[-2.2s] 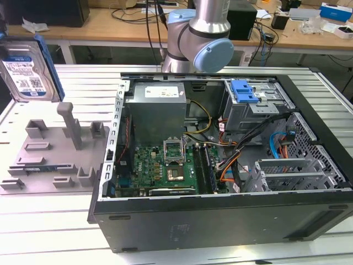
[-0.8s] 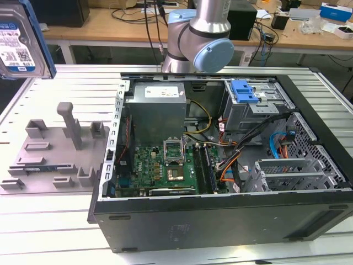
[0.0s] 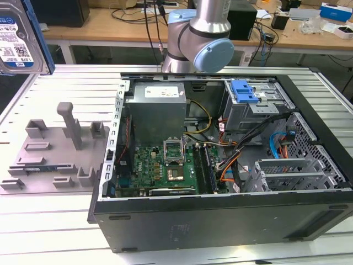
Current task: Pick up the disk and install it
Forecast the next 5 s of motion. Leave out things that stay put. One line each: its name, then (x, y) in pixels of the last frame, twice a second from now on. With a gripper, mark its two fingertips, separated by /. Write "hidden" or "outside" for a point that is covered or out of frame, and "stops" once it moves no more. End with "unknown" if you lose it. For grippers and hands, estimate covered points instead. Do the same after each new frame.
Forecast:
hard drive in blue caddy: (13, 34) (16, 37) (19, 42) (22, 48) (25, 55) (32, 65) (39, 75) (52, 81) (68, 87) (91, 94) (110, 99)
gripper: outside outside outside outside outside outside (8, 49)/outside (30, 56)/(22, 67) (46, 61)/(39, 72) (68, 67)/(62, 78) (88, 72)/(83, 84)

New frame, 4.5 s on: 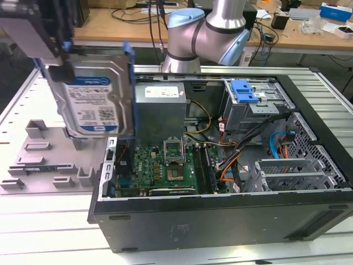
hard drive in blue caddy: (91, 94) (110, 99) (131, 103) (154, 107) (173, 109) (192, 110) (212, 112) (216, 112) (216, 112) (222, 110) (232, 107)
gripper: (68, 67)/(62, 78) (88, 72)/(83, 84) (107, 76)/(104, 89) (129, 80)/(127, 93) (155, 83)/(155, 97) (186, 86)/(188, 99) (192, 86)/(194, 99) (192, 86)/(195, 99) (193, 86)/(195, 99) (196, 85)/(199, 98) (212, 80)/(216, 93)

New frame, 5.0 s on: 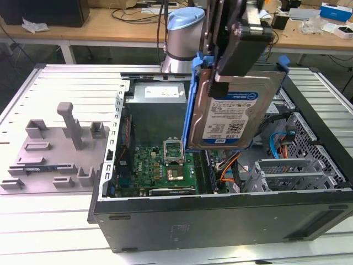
hard drive in blue caddy: (232, 107) (249, 107) (266, 107) (283, 107) (296, 108) (303, 109) (309, 111) (315, 112) (317, 114) stops
gripper: (212, 80)/(216, 93) (230, 81)/(235, 93) (250, 81)/(257, 94) (267, 82)/(275, 95) (281, 83)/(290, 95) (288, 85)/(297, 97) (296, 87)/(305, 99) (303, 89)/(313, 101) stops

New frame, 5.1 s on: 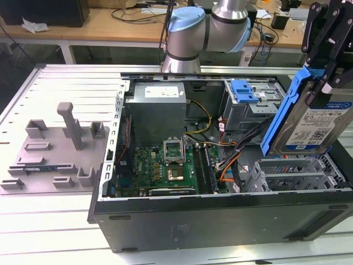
hard drive in blue caddy: (317, 114) (318, 116) (317, 117) (316, 119) (316, 121) (317, 123) (316, 124) (316, 126) (315, 128) (314, 131) (313, 132)
gripper: (305, 90)/(315, 103) (306, 92)/(316, 104) (305, 94)/(315, 106) (304, 96)/(314, 108) (304, 98)/(314, 110) (305, 100)/(315, 113) (305, 102)/(314, 115) (304, 103)/(314, 116) (303, 106)/(313, 119) (302, 109)/(312, 122) (301, 111)/(310, 124)

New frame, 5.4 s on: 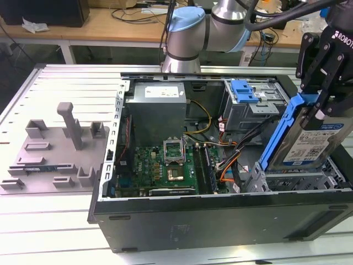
hard drive in blue caddy: (312, 134) (312, 134) (314, 132) (317, 128) (319, 124) (321, 121) (321, 123) (320, 124) (319, 125) (319, 126) (317, 129)
gripper: (300, 113)/(309, 126) (299, 115)/(308, 128) (303, 109)/(312, 122) (310, 98)/(320, 111) (310, 98)/(320, 111) (310, 99)/(319, 111) (309, 101)/(318, 114) (308, 102)/(318, 114) (307, 103)/(317, 116) (306, 105)/(316, 118) (306, 108)/(316, 121)

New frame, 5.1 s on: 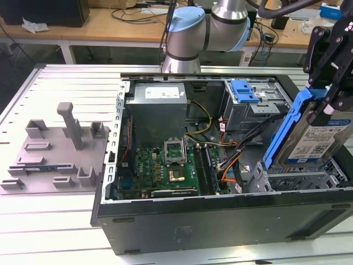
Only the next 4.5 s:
hard drive in blue caddy: (317, 130) (315, 133) (313, 136) (310, 141) (308, 145) (305, 149) (303, 153) (301, 157) (296, 165) (288, 180)
gripper: (306, 109)/(316, 121) (305, 111)/(314, 123) (302, 115)/(311, 128) (299, 120)/(308, 133) (297, 125)/(306, 137) (296, 129)/(304, 143) (293, 134)/(301, 147) (290, 139)/(298, 153) (288, 143)/(296, 157) (287, 140)/(298, 160)

